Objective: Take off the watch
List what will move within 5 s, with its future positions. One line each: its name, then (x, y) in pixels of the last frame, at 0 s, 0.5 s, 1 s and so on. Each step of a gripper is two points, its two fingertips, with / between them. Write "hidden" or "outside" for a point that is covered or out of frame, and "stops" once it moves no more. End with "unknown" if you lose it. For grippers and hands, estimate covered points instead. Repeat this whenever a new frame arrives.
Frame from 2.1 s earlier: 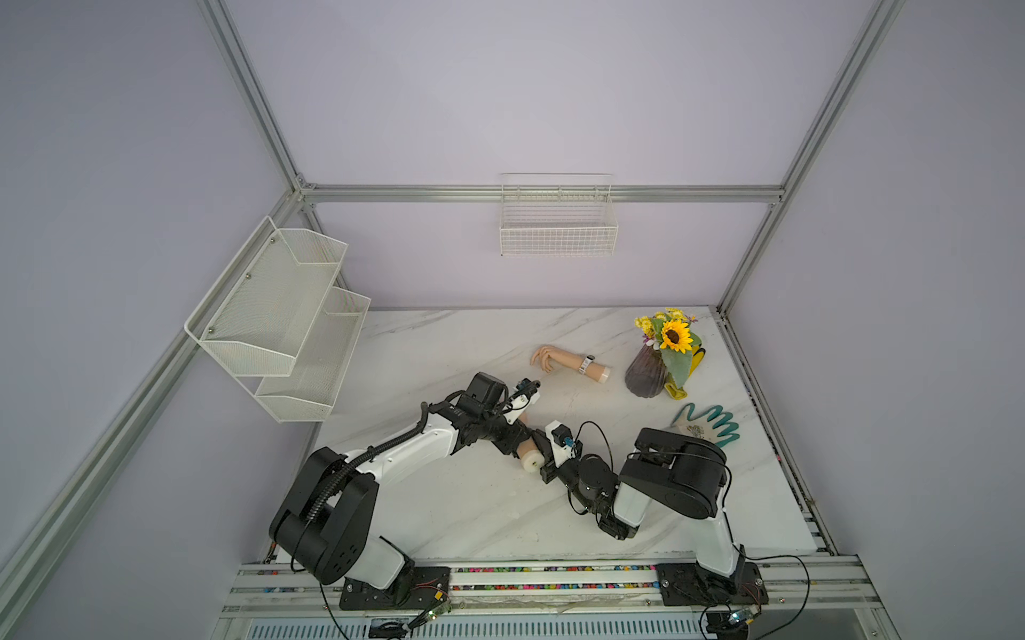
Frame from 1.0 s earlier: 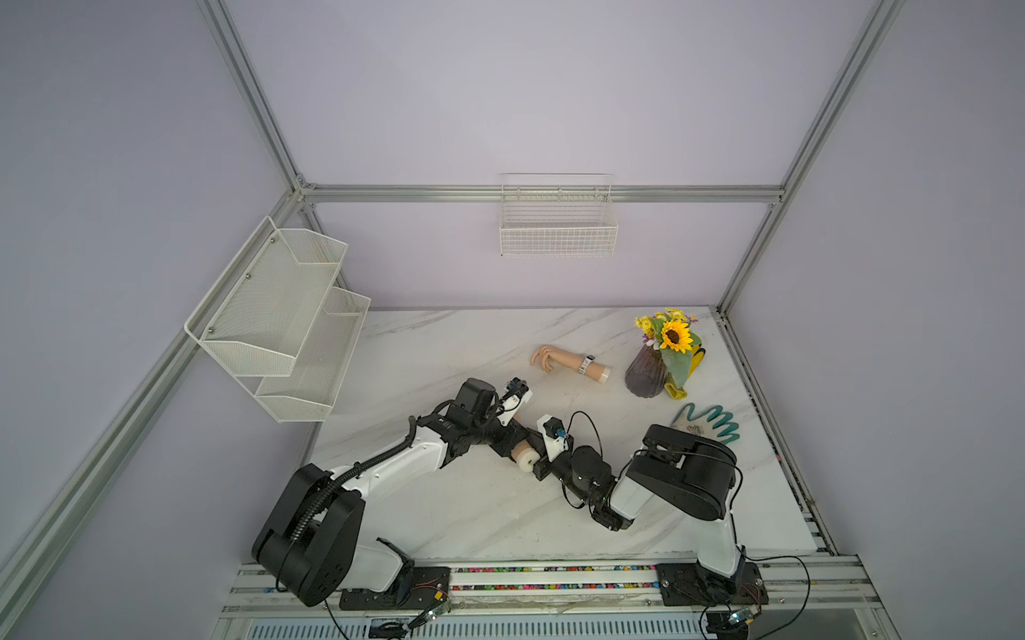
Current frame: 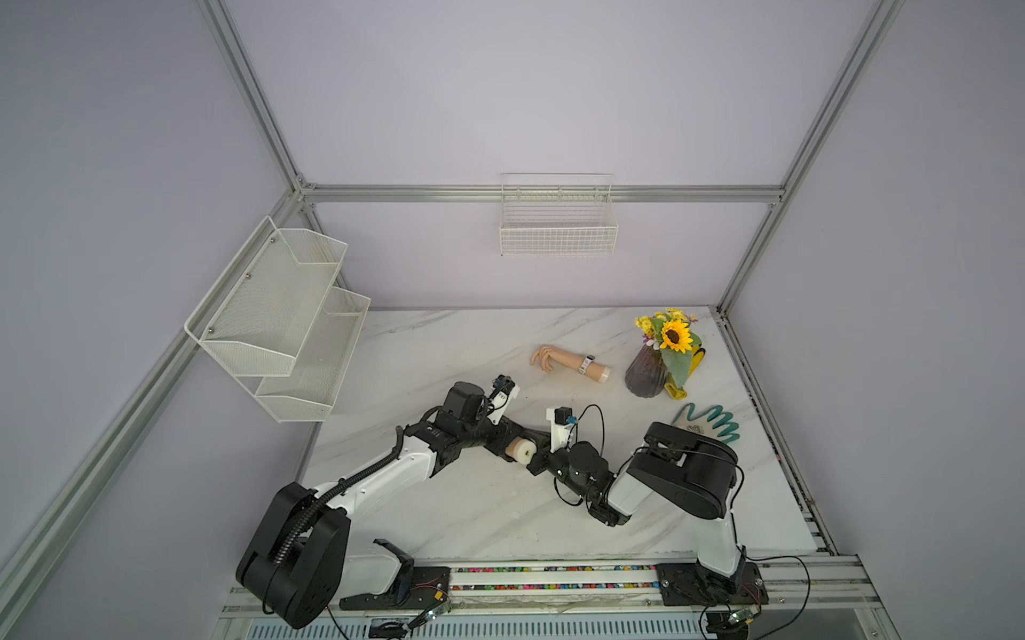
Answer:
mannequin hand with straight fingers: (500, 430) (500, 428) (503, 425) (502, 428) (499, 431) (493, 436) (487, 437) (482, 433) (478, 429) (476, 423) (483, 389)
black watch: (512, 442) (516, 439) (522, 439) (526, 448) (523, 453) (518, 457) (512, 460) (508, 459) (506, 458) (508, 453) (554, 411)
robot's left gripper: (515, 425)/(521, 429) (513, 421)/(520, 425) (521, 424)/(527, 428) (527, 431)/(531, 436) (526, 434)/(531, 439) (519, 433)/(525, 437) (510, 439)/(517, 443) (503, 436)/(510, 440) (499, 435)/(506, 438) (494, 433)/(501, 436) (483, 432)/(484, 432)
robot's right gripper: (521, 430)/(523, 430) (524, 427)/(525, 427) (533, 423)/(542, 418) (528, 434)/(543, 419) (523, 435)/(524, 434) (519, 436)/(520, 435) (514, 441)/(515, 440) (509, 439)/(510, 438) (510, 437)/(511, 437) (509, 434)/(510, 434) (572, 409)/(573, 410)

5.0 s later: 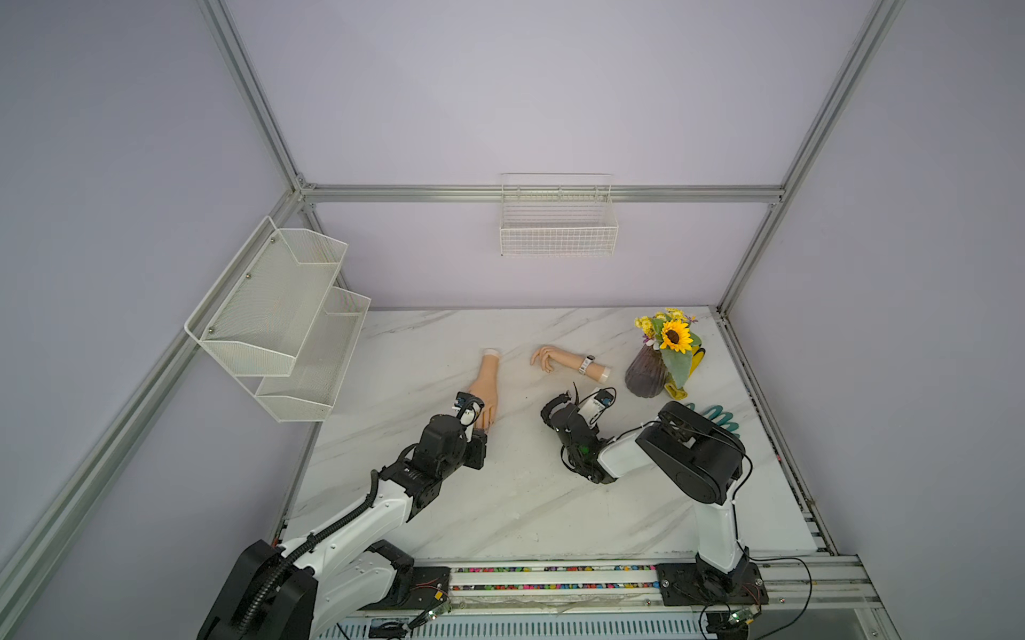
black watch: (554, 410) (557, 429) (565, 411) (612, 417) (644, 413) (652, 414) hidden (652, 414) stops
robot's left gripper: (483, 432)/(484, 432) (475, 421)/(505, 430) (484, 403)/(519, 412) (485, 408)/(519, 411) (479, 412)/(515, 414) (483, 409)/(518, 408) (488, 403)/(521, 401) (486, 408)/(518, 407) stops
robot's right gripper: (570, 409)/(571, 410) (572, 413)/(573, 414) (581, 398)/(582, 398) (634, 418)/(634, 420) (658, 413)/(663, 424) (684, 362)/(696, 377) (589, 355)/(612, 343) (523, 357)/(557, 336) (557, 350)/(589, 336) (554, 354)/(583, 340) (545, 365)/(572, 350)

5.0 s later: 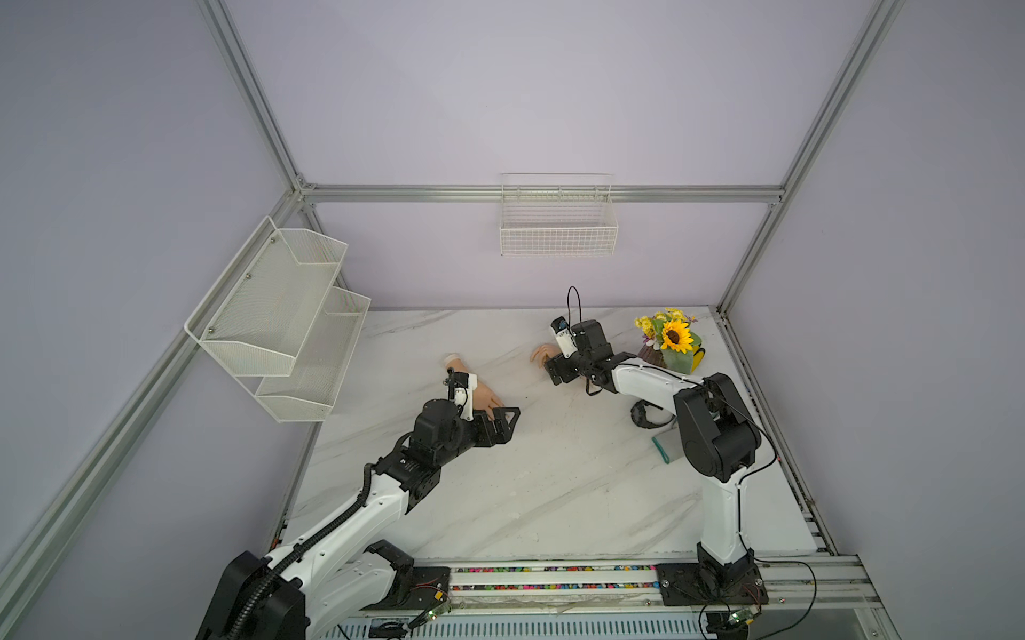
mannequin hand with bent fingers: (569, 362) (570, 362) (554, 381) (523, 446) (520, 452) (520, 450) (520, 450) (519, 449) (519, 451) stops
white-strap watch: hidden hidden (565, 395) (541, 459) (536, 459) (540, 453) (542, 451) (539, 455) (536, 463) (536, 471) (532, 474)
robot's left gripper: (487, 413)/(519, 411) (486, 414)/(518, 410) (480, 413)/(512, 408) (474, 405)/(508, 402) (469, 412)/(505, 408) (487, 425)/(524, 428) (500, 486)/(519, 467) (510, 475)/(525, 448) (510, 472)/(522, 443) (511, 464)/(519, 445) (509, 457)/(513, 450)
robot's right gripper: (545, 365)/(572, 350) (553, 359)/(566, 353) (551, 369)/(558, 366) (515, 435)/(518, 431) (515, 440)/(529, 427) (544, 425)/(565, 413) (534, 461)/(562, 451) (537, 465)/(555, 458) (530, 470)/(545, 464) (532, 484)/(544, 482) (529, 475)/(545, 472)

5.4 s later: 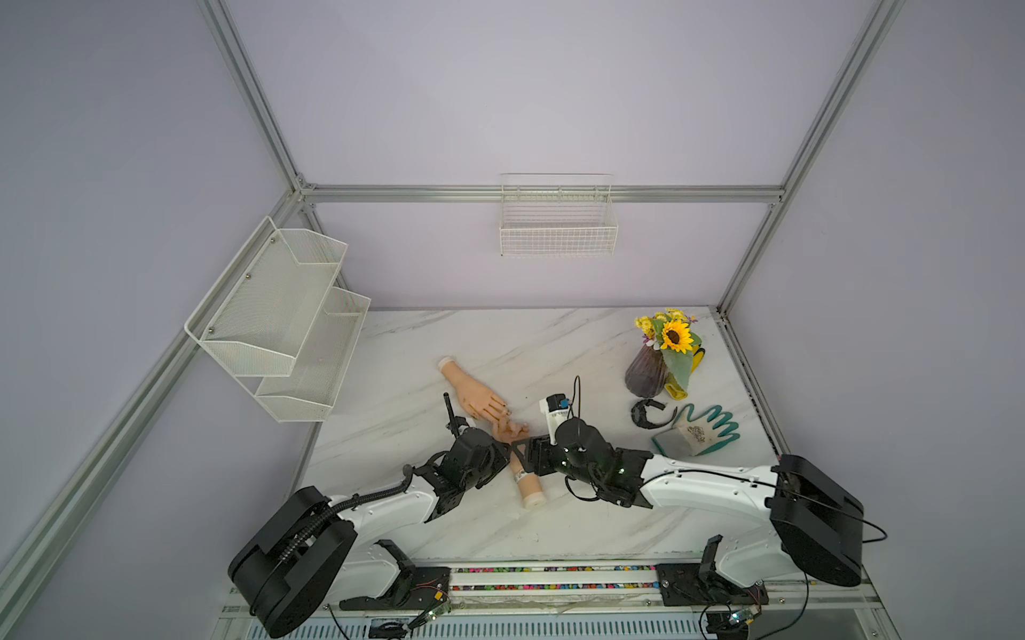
robot's right gripper: (512, 445)/(535, 440) (512, 475)/(535, 467) (510, 477)/(534, 469) (514, 474)/(540, 466) (522, 470)/(541, 465) (524, 468)/(539, 464) (529, 460)/(536, 458) (529, 459)/(530, 459) (528, 460)/(529, 459) (543, 450)/(544, 450) (560, 445)/(565, 445)

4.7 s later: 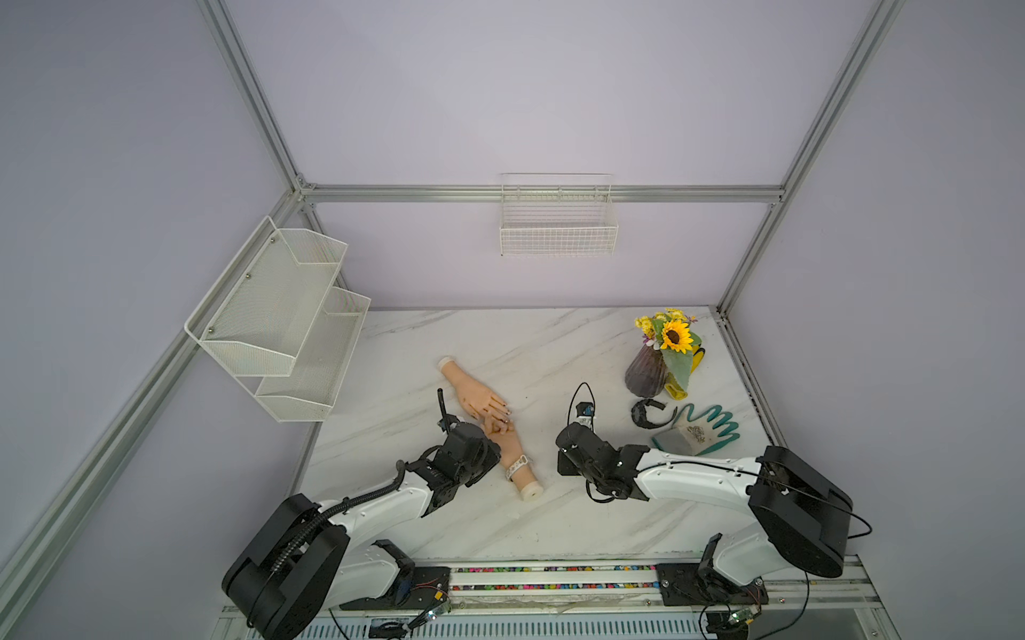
white-strap watch: (517, 466) (516, 466) (516, 466) (516, 466) (517, 464) (533, 463) (559, 454) (581, 426) (600, 408) (609, 411) (604, 422)
robot's left gripper: (493, 453)/(498, 449) (493, 452)/(498, 448) (493, 453)/(498, 448) (493, 453)/(498, 448) (492, 453)/(497, 449) (494, 451)/(498, 447) (489, 456)/(494, 452) (484, 459)/(506, 441) (474, 459)/(502, 441) (465, 447)/(493, 434) (463, 442)/(493, 430)
robot's right gripper: (567, 449)/(567, 449) (543, 444)/(553, 442) (530, 474)/(543, 467) (527, 455)/(540, 450) (537, 449)/(539, 448) (559, 447)/(562, 448) (602, 434)/(605, 436) (594, 419)/(596, 421) (623, 414)/(624, 416) (615, 423)/(616, 426) (635, 405)/(637, 418)

